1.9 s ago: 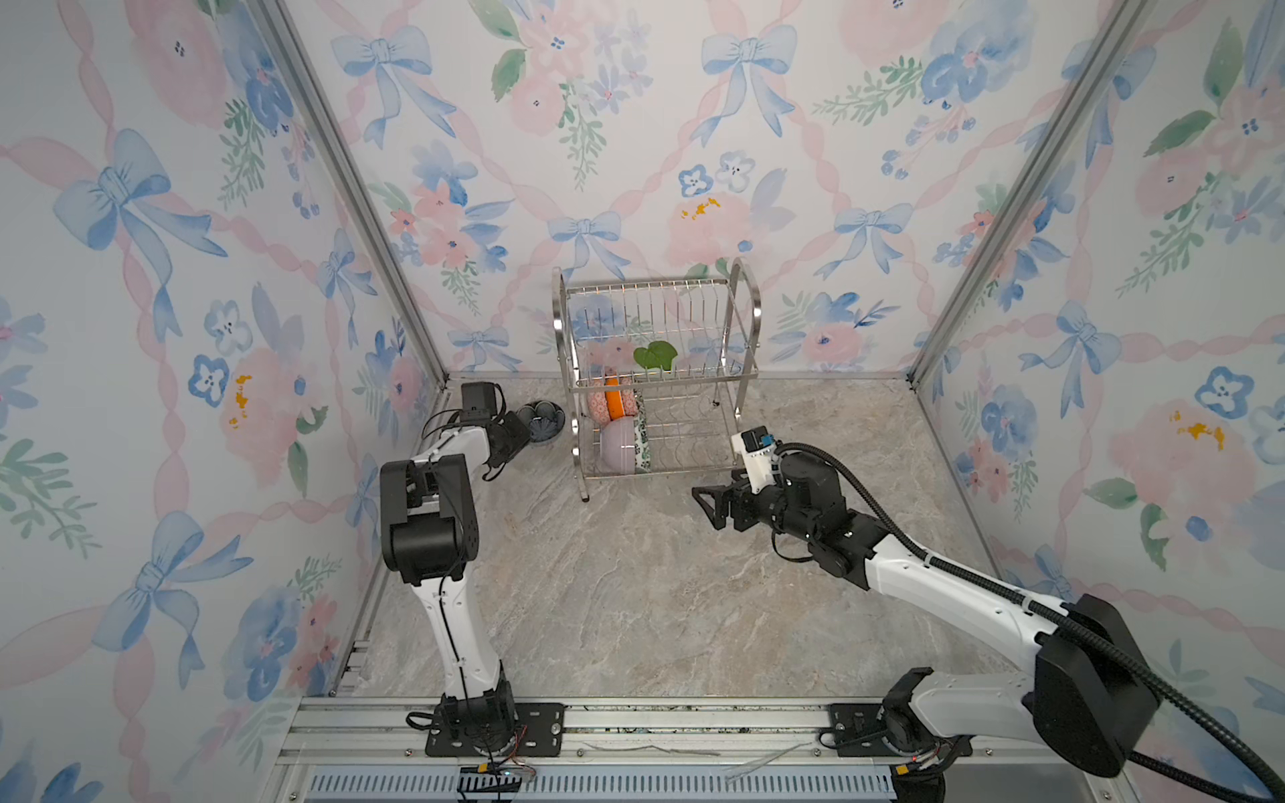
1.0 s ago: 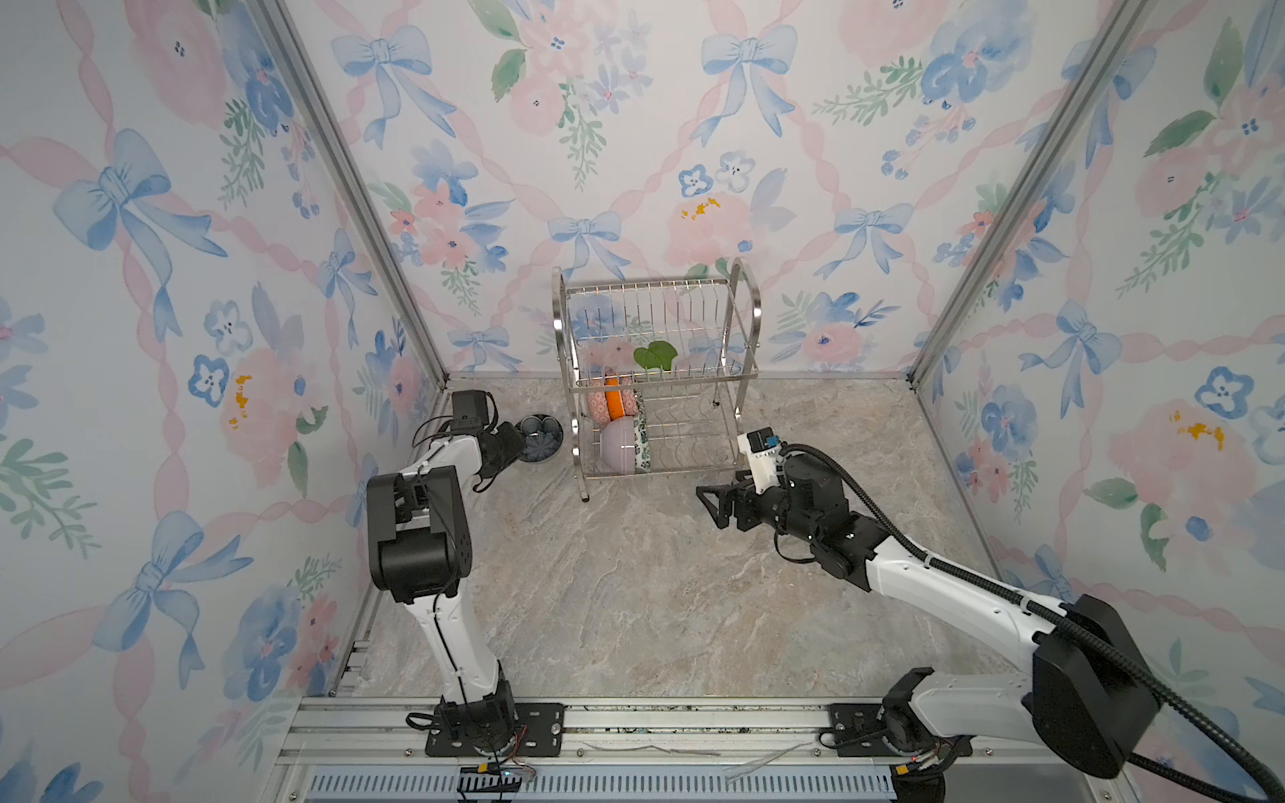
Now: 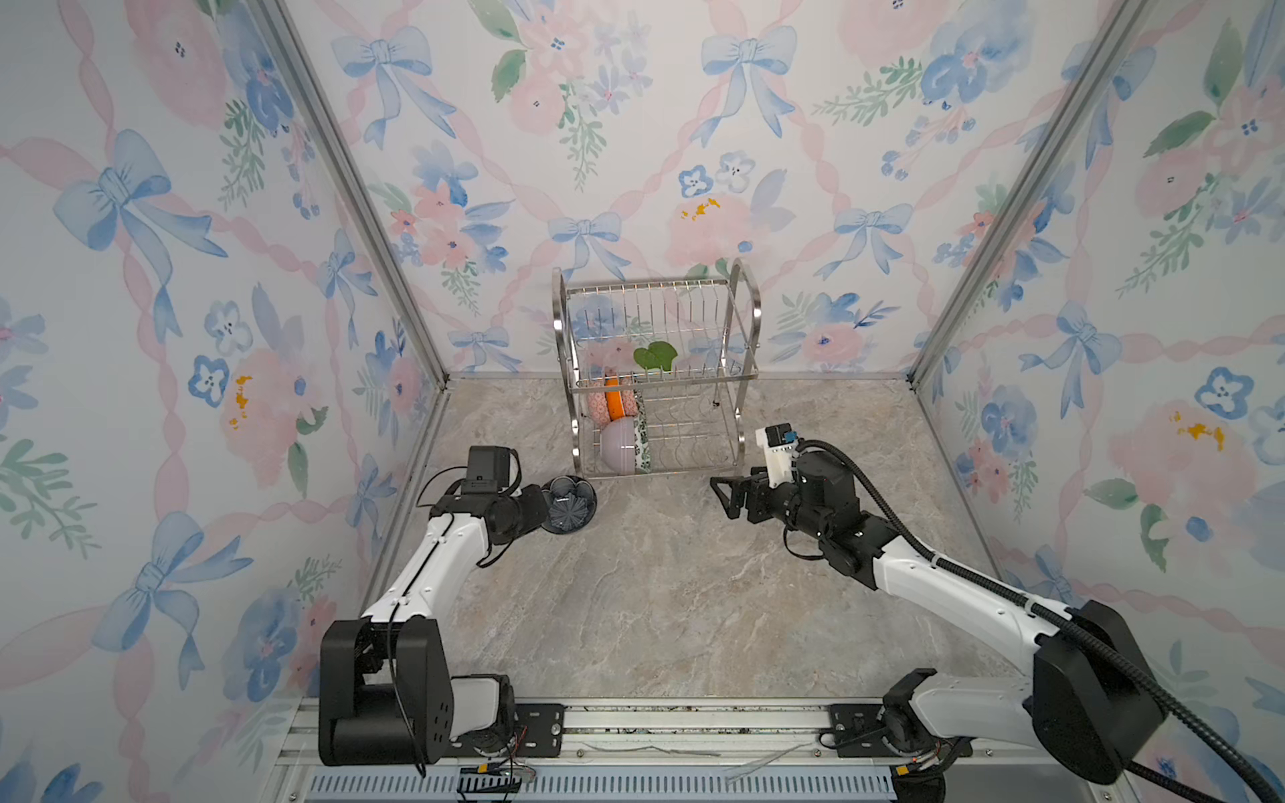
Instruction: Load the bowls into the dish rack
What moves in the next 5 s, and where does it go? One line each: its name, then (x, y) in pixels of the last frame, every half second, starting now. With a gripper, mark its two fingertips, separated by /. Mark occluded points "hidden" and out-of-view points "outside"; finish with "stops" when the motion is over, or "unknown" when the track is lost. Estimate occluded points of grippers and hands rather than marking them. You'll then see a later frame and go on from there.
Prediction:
dark blue patterned bowl: (566, 504) (646, 538) (707, 540) (715, 536) (713, 532) (713, 532) (713, 532) (711, 535) (711, 535) (705, 511) (690, 473)
robot's left gripper: (540, 515)/(542, 514) (617, 537)/(619, 537) (680, 531)/(682, 531) (688, 527)/(692, 528) (685, 517)/(705, 523) (672, 490)/(717, 507) (565, 467)/(614, 459) (577, 522)/(617, 507) (584, 535)/(620, 518) (568, 506)/(606, 487) (558, 472)/(584, 455)
robot's right gripper: (713, 480)/(750, 471) (723, 477)/(762, 473) (743, 485)/(786, 483) (747, 490)/(790, 488) (748, 494)/(792, 492) (741, 503)/(786, 497) (695, 527)/(739, 506) (679, 555)/(705, 537) (687, 553)/(694, 548) (681, 535)/(684, 533) (679, 465)/(681, 464)

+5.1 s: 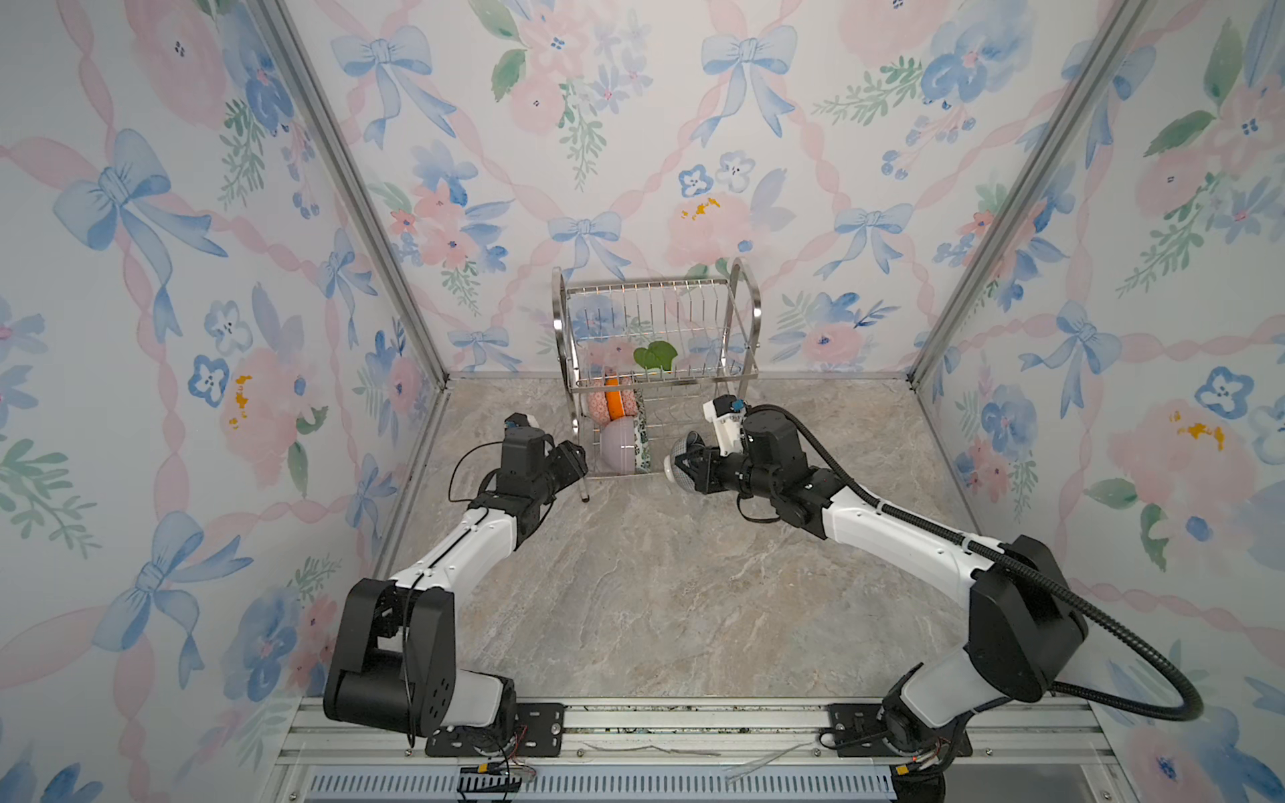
dark blue patterned bowl: (687, 466) (681, 446) (673, 444) (668, 436) (664, 432) (658, 432) stops
robot's left gripper: (560, 465)/(583, 451) (569, 451)/(583, 443) (580, 446)/(587, 444) stops
robot's right gripper: (677, 460)/(679, 460) (674, 436)/(676, 436) (669, 437)/(671, 437) (667, 428)/(668, 428) (663, 422)/(664, 422) (654, 424)/(655, 425) (644, 426)/(645, 426) (645, 427)/(646, 427) (651, 430)/(652, 430) stops

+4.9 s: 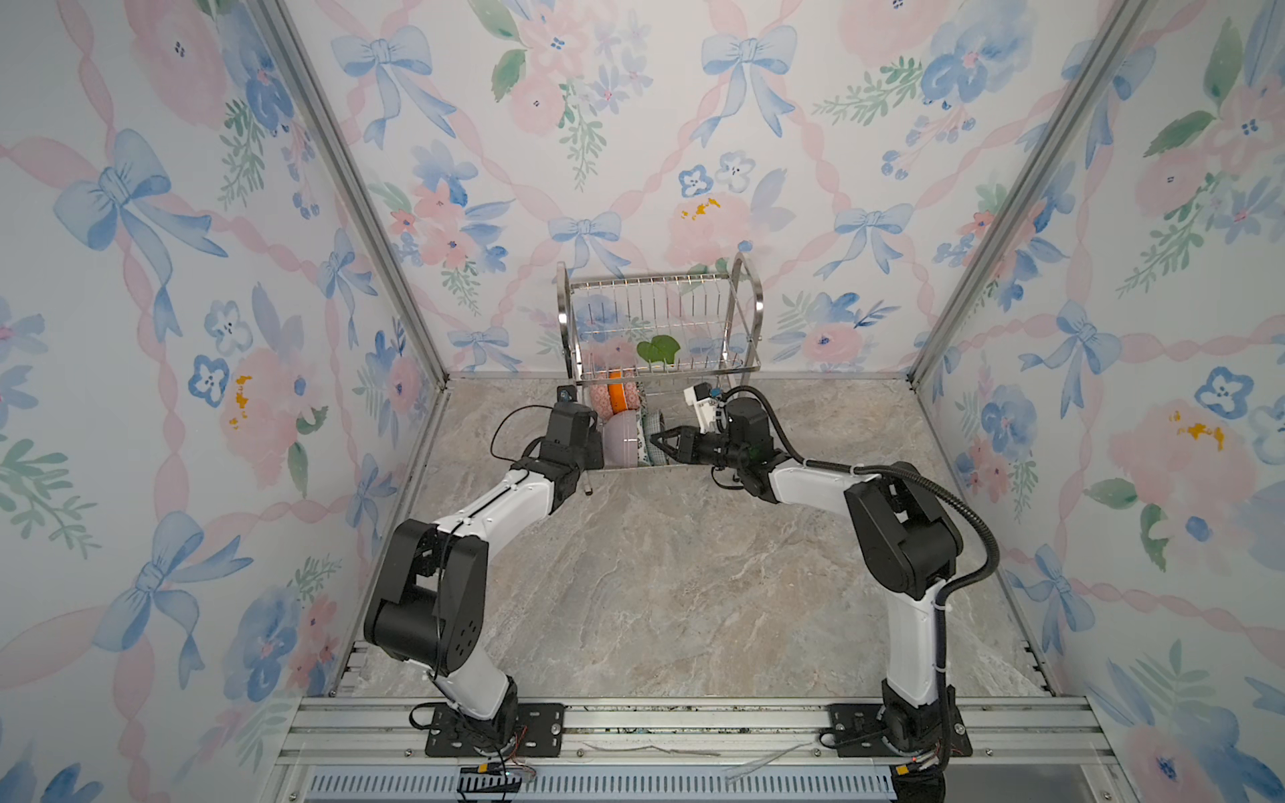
robot's left gripper: (580, 440)/(586, 440) (578, 445)/(588, 444) (571, 449)/(596, 448) (546, 462)/(595, 457) (470, 482)/(524, 462) (450, 516)/(499, 494) (486, 486)/(536, 477) (490, 491)/(540, 485) stops
robot's right gripper: (650, 439)/(655, 440) (659, 441)/(666, 441) (671, 447)/(680, 446) (683, 454)/(708, 448) (729, 466)/(770, 462) (836, 473)/(888, 489) (868, 480)/(923, 497) (861, 483)/(914, 497) (836, 482)/(888, 490) (854, 481)/(907, 494) (860, 468)/(911, 482)

